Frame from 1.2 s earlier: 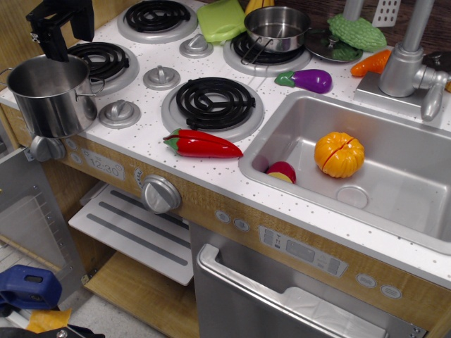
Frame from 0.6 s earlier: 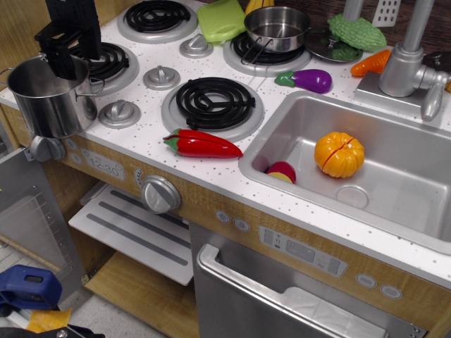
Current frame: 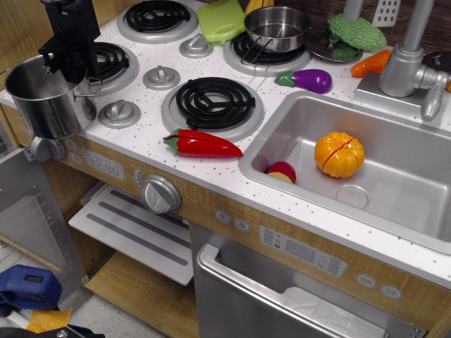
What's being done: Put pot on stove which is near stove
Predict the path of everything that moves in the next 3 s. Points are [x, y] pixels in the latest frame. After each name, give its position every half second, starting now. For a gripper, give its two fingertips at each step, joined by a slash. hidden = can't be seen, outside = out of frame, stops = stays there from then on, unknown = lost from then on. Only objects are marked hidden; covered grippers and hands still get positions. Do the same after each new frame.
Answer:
tall steel two-handled pot: [52, 96] [52, 99] [53, 71] [62, 50] [72, 40] [77, 37] [75, 44]
black robot gripper: [78, 84]/[89, 76] [76, 80]/[85, 74] [77, 51]/[86, 46] [86, 31]/[94, 25] [95, 21]/[104, 16] [99, 18]/[108, 13] [92, 25]/[116, 8]

